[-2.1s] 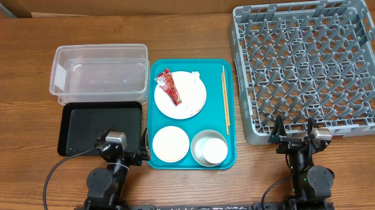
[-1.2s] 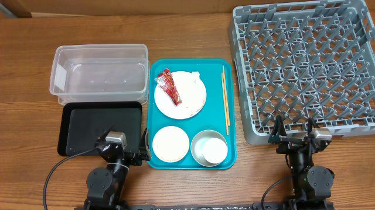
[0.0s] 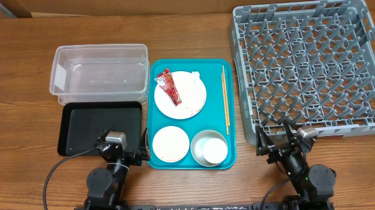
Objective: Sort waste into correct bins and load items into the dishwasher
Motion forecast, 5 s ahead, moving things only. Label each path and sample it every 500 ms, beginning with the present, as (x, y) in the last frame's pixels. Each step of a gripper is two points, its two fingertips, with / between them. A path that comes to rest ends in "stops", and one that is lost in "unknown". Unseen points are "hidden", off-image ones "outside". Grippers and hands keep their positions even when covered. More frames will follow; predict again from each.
white cup: (214, 151) (214, 151) (214, 151) (214, 151) (214, 151) (214, 151) (213, 141) (211, 124) (212, 110) (225, 104) (237, 98)
robot's left gripper: (116, 126)/(146, 129) (116, 126)/(146, 129) (117, 125)/(147, 128) (126, 116)/(153, 127) (180, 123)/(201, 128) (192, 142)/(216, 150) (203, 146)/(203, 146) (200, 103)/(200, 103) (205, 108)/(205, 108) (205, 109)/(205, 109) (205, 104)/(205, 112)
robot's right gripper: (258, 126)/(284, 119) (268, 128)/(296, 123) (259, 105)/(284, 101) (256, 101)/(281, 99) (255, 100)/(280, 98) (255, 101)/(280, 99) (255, 102)/(280, 100) (250, 110)/(268, 102) (219, 124)/(228, 104) (212, 126)/(219, 109) (218, 119)/(226, 107)

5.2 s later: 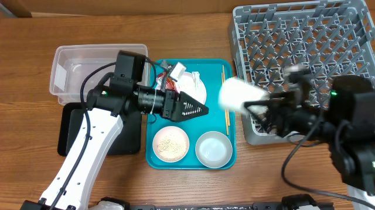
white cup: (242, 96) (271, 116) (267, 121) stops
grey bowl: (213, 149) (213, 149) (213, 149) (213, 149) (213, 149) (210, 146) (207, 137) (210, 136) stops
pale pink bowl: (171, 144) (171, 144) (171, 144) (171, 144) (171, 144) (171, 144) (171, 144) (171, 144) (162, 139) (148, 130) (134, 121)
white rice: (171, 145) (171, 145) (171, 145) (171, 145) (171, 145) (171, 145) (171, 145) (171, 145) (160, 141) (143, 135) (125, 129)
robot's left gripper: (197, 108)/(207, 111) (191, 108)/(206, 110) (186, 116)/(202, 116) (173, 122)/(195, 124) (172, 111)/(192, 111) (185, 140)/(198, 140) (183, 143)/(190, 142) (178, 137)/(195, 135) (182, 140)/(183, 139) (177, 131)/(177, 131) (134, 112)/(134, 112)
robot's right gripper: (249, 103)/(263, 98) (271, 113)/(290, 119) (265, 110)/(287, 118) (267, 86)/(295, 95) (260, 92)/(286, 98) (260, 93)/(286, 99) (260, 94)/(286, 100) stops

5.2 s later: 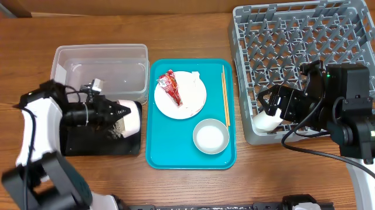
pale pink bowl: (128, 118) (135, 115) (131, 113) (129, 115) (143, 128) (166, 139) (169, 137) stops
white rice: (118, 126) (122, 134) (122, 131) stops
red wrapper: (170, 87) (170, 87) (170, 87) (170, 87) (170, 87) (170, 87) (170, 87) hidden hidden hidden (103, 82)
robot's left gripper: (130, 110)/(130, 110) (131, 107)/(131, 107) (127, 105)/(127, 105) (125, 108)/(125, 108) (157, 128)/(157, 128) (174, 138)/(182, 139) (167, 92)/(187, 91) (178, 100)/(180, 100) (162, 83)/(162, 83) (118, 78)/(126, 74) (173, 77)/(194, 79)

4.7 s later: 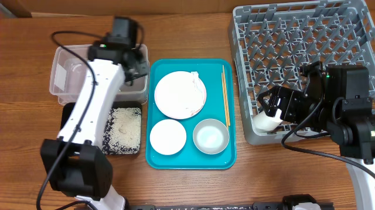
crumpled white napkin: (191, 92) (191, 92) (180, 88) (133, 75) (128, 78) (125, 76) stops
robot's left gripper: (129, 74)/(140, 70) (182, 91)/(197, 93) (181, 99)/(181, 99) (127, 64)/(127, 64) (116, 69)/(129, 67) (99, 86)/(139, 84) (93, 102)/(133, 100) (93, 102)/(134, 100) (79, 83)/(124, 82) (100, 107)/(137, 110) (113, 118)/(145, 123)
robot's right gripper: (260, 98)/(287, 105) (261, 99)/(288, 105) (261, 99)/(288, 105) (260, 99)/(288, 105) (261, 99)/(288, 106) (261, 91)/(288, 96) stops

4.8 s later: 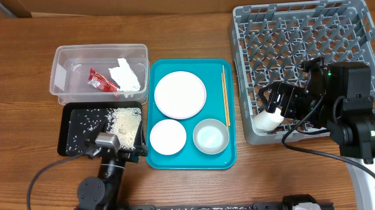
grey bowl: (211, 136) (211, 136) (211, 136) (211, 136) (212, 138) (224, 127) (283, 68) (339, 51) (335, 60) (320, 69) (307, 75)
robot's left gripper: (108, 118)/(141, 122) (119, 122)/(150, 127) stops
robot's right gripper: (260, 93)/(289, 99) (260, 93)/(289, 99) (260, 93)/(289, 99) (231, 114)/(253, 115) (219, 136)/(234, 135) (235, 132)/(235, 132) (319, 76)/(319, 77) (349, 74)/(349, 74) (344, 76)/(344, 77) (323, 80)/(331, 81) (266, 76)/(286, 77)

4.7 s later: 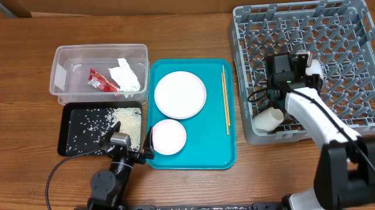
grey bowl: (310, 73) (305, 77) stops
pale pink bowl: (168, 137) (168, 137) (170, 137) (194, 110) (275, 74) (360, 52) (355, 61) (353, 63) (350, 65) (345, 67) (334, 71)
robot's right gripper: (306, 84)/(322, 84) (222, 94)/(240, 92) (184, 137)/(195, 136) (206, 130)/(206, 130) (326, 58)/(326, 58) outside (361, 73)/(361, 73) (353, 67)/(353, 67) (357, 71)/(358, 71) (359, 75)/(359, 75) (323, 74)/(339, 74)

